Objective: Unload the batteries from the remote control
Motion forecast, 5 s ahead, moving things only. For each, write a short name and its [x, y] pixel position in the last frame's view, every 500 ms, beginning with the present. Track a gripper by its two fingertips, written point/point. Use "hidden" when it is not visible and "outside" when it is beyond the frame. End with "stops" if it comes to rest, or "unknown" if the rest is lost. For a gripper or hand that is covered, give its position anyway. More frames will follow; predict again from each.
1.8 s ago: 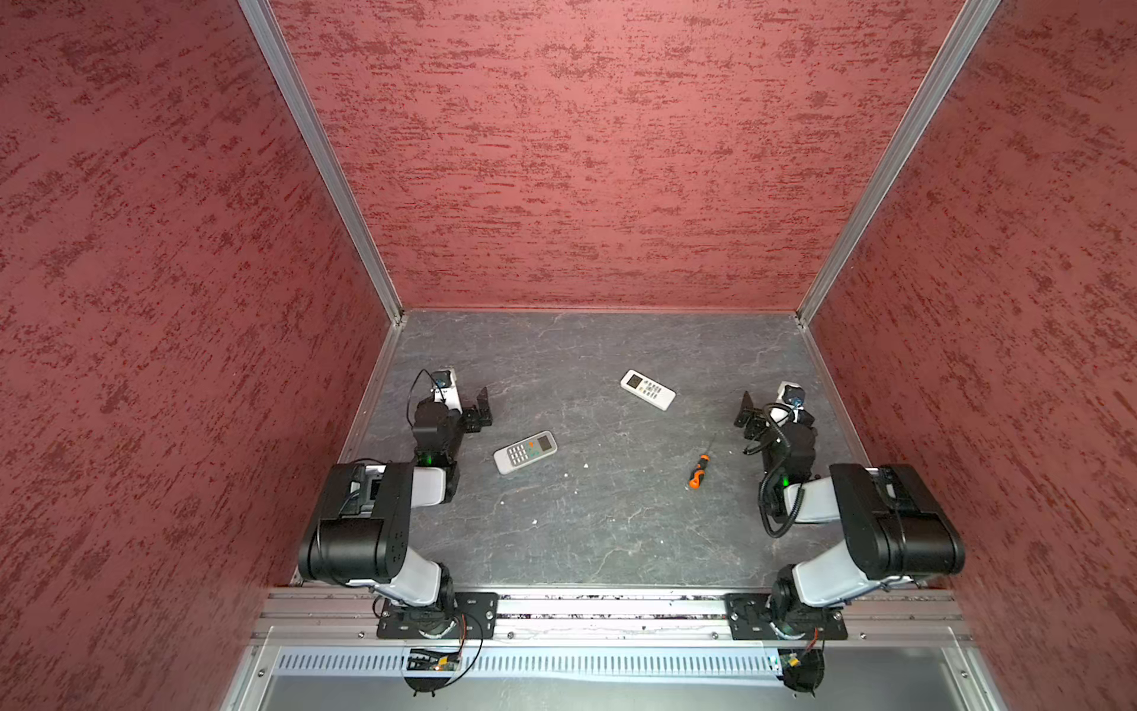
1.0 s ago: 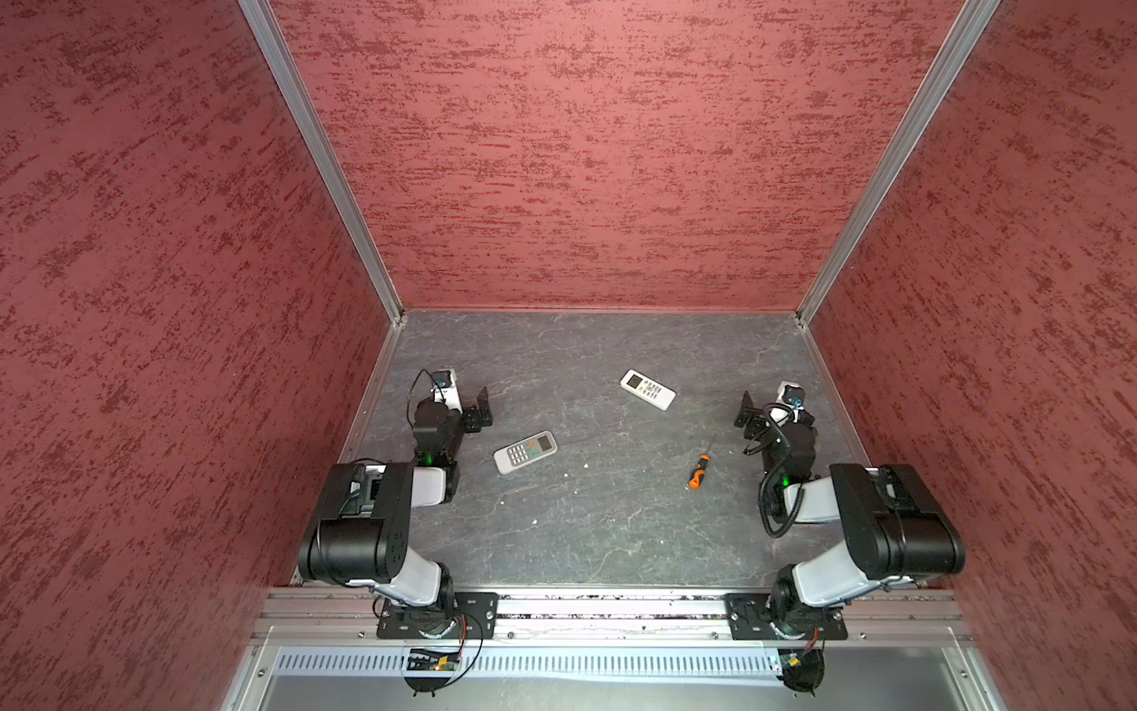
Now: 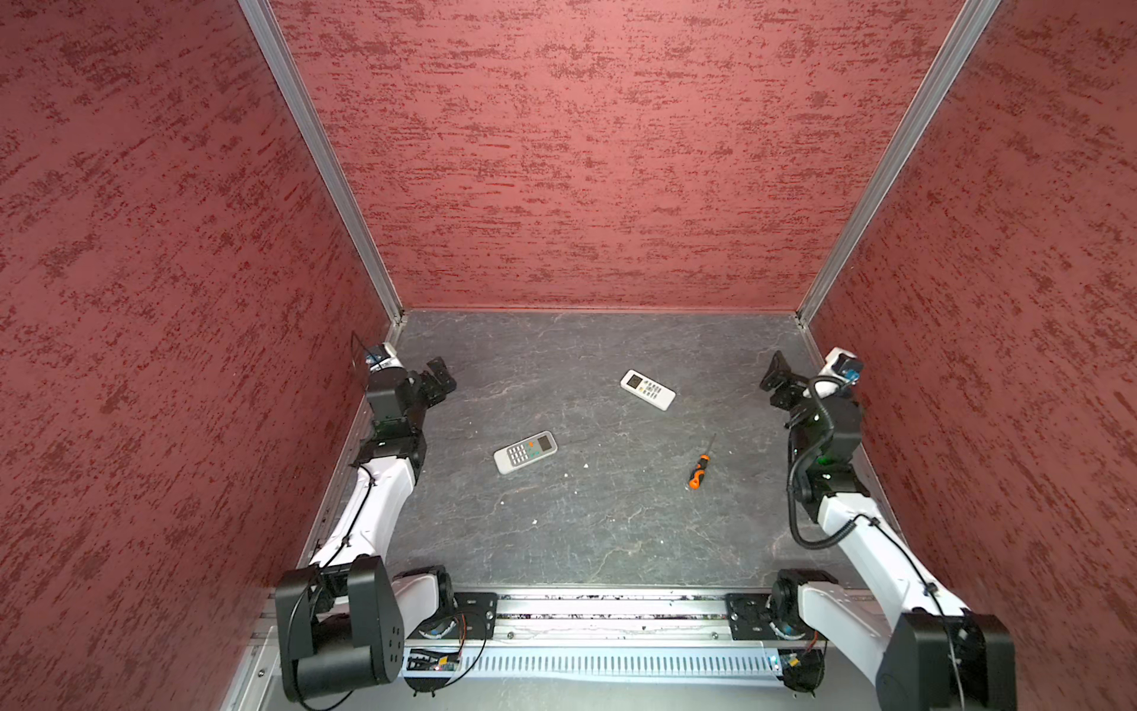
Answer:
robot's left gripper: [402, 382]/[441, 361] [455, 407]/[494, 389] [480, 406]/[522, 394] stops
robot's right gripper: [778, 352]/[823, 368] [707, 372]/[750, 379] [656, 388]/[693, 378] [644, 400]/[676, 385] [649, 400]/[680, 388] [648, 395]/[677, 384] [647, 402]/[674, 391] [633, 409]/[658, 398] stops

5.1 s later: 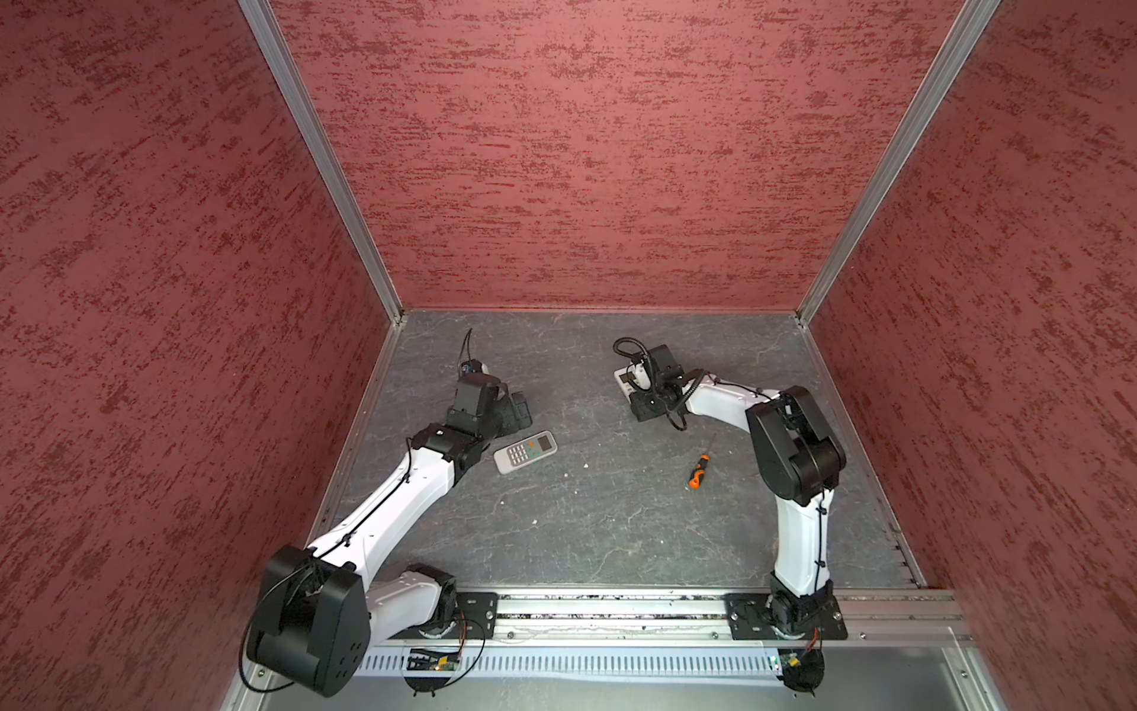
white remote control: [633, 389] [634, 389] [624, 384] [620, 380] [616, 380] [616, 376] [614, 373] [609, 369] [600, 366] [599, 350] [607, 344]
robot's left gripper: [482, 415]/[524, 403] [505, 406]/[543, 390] [573, 392]/[605, 376] [597, 382]/[616, 370] [603, 368]/[616, 359] [604, 364]/[611, 358] [604, 359]/[609, 356] [600, 355]/[604, 352] [587, 350]/[590, 347] [586, 333]/[588, 330] [598, 327]/[600, 324]
robot's right gripper: [635, 408]/[653, 401] [635, 407]/[654, 401] [624, 408]/[644, 400] [619, 405]/[638, 397] [617, 404]/[636, 397] [615, 401]/[634, 394] [613, 399]/[631, 392] [608, 394]/[629, 388] [612, 385]/[632, 383] [626, 360]/[636, 364] [617, 355]/[622, 358]

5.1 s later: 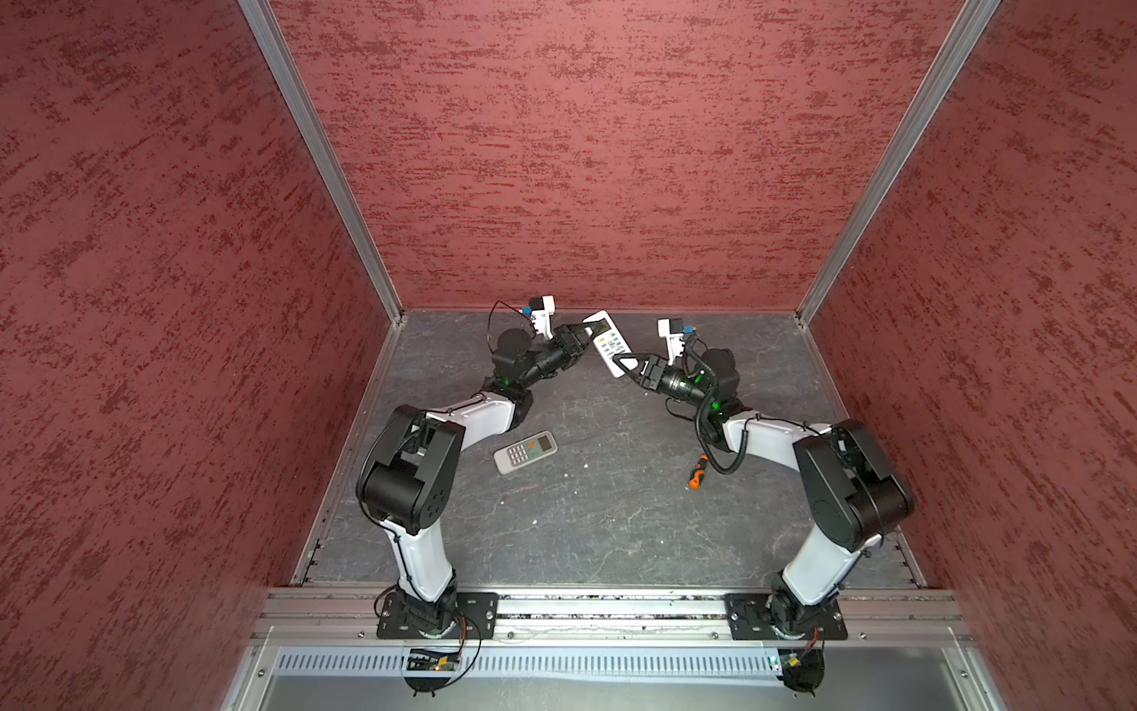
white remote control: [609, 343] [609, 340] [607, 339] [606, 341] [606, 347] [622, 354] [607, 379] [597, 390] [590, 393] stops
robot's left gripper: [598, 325]/[599, 323] [597, 321]/[599, 319] [597, 319]/[598, 316] [595, 322]/[598, 316] [585, 336]/[591, 326] [566, 343]/[580, 324] [560, 377]/[584, 349] [570, 401]/[595, 376] [575, 397]/[590, 381] [576, 395]/[585, 386] [577, 397]/[583, 390]
robot's right gripper: [617, 354]/[620, 356] [617, 349]/[619, 351] [616, 348]/[617, 349] [615, 350]/[616, 351] [615, 355]/[617, 356] [629, 365]/[634, 364] [616, 392]/[622, 388] [604, 406]/[609, 401] [601, 406]/[606, 400] stops

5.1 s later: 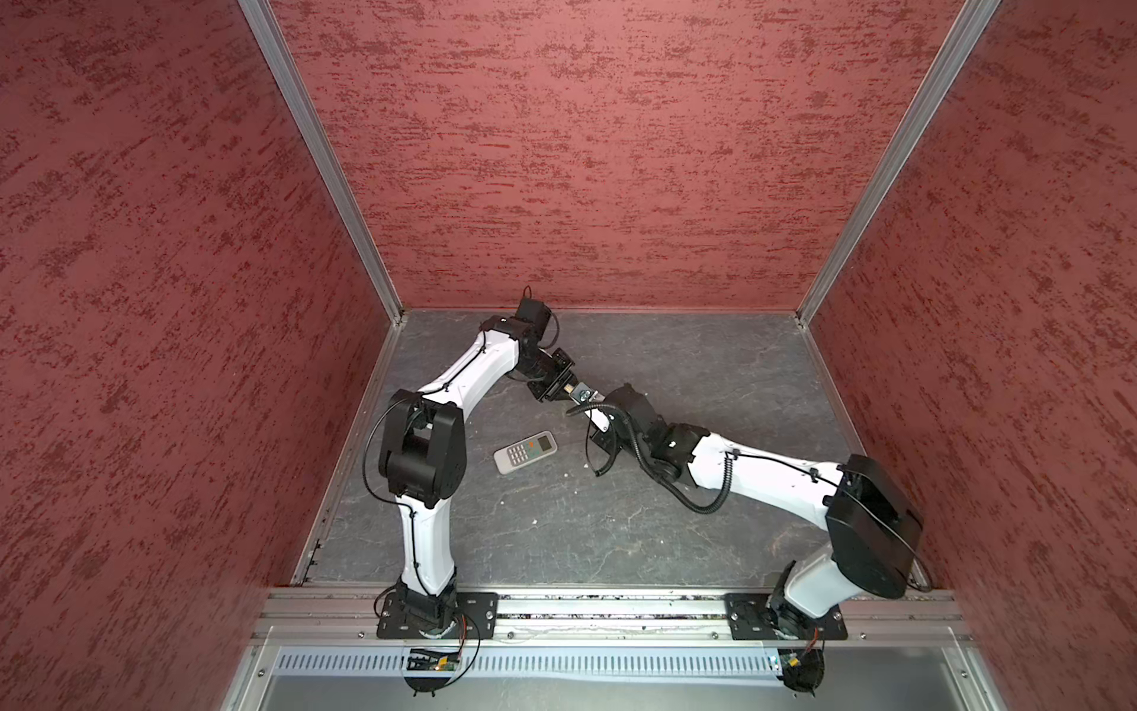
white remote control: [583, 398] [582, 394] [580, 392] [592, 384] [595, 363] stops
robot's left gripper: [576, 397]/[582, 390] [576, 391]/[581, 385] [571, 381]/[575, 376] [585, 366]/[586, 361] [582, 348]/[582, 344] stops
robot's right gripper: [596, 412]/[601, 405] [588, 411]/[606, 393] [592, 404]/[618, 385] [613, 380]/[636, 382] [619, 370]/[638, 378] [612, 363]/[630, 372] stops

